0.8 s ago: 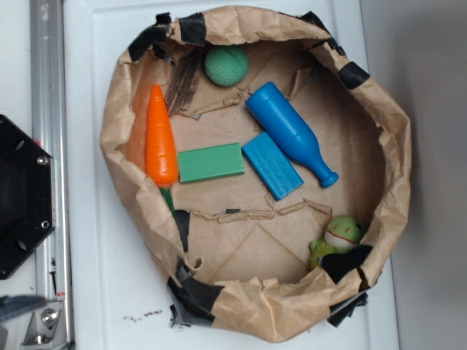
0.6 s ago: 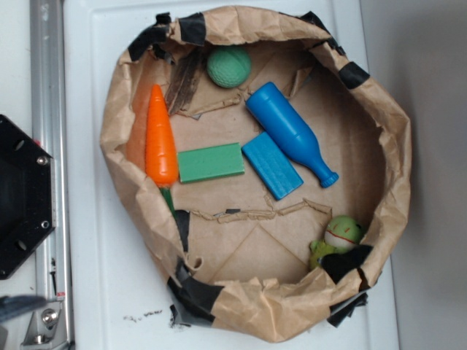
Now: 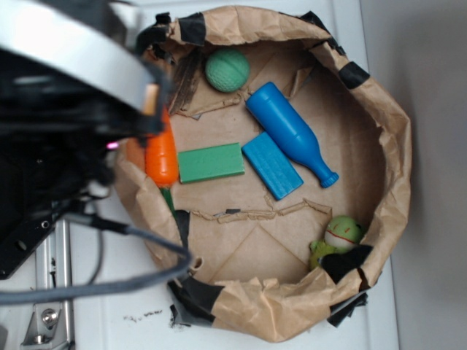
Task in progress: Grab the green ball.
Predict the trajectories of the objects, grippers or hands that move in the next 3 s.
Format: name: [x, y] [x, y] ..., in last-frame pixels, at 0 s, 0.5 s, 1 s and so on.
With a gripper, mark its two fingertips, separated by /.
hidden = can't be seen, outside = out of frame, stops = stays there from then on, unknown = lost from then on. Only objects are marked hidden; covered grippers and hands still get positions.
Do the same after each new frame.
robot gripper: [77, 149]/[91, 84] [197, 120]/[220, 60] [202, 102]/[232, 48] [211, 86]/[247, 46] [216, 75]/[255, 47] [223, 114]/[258, 83] [228, 164]/[261, 128]

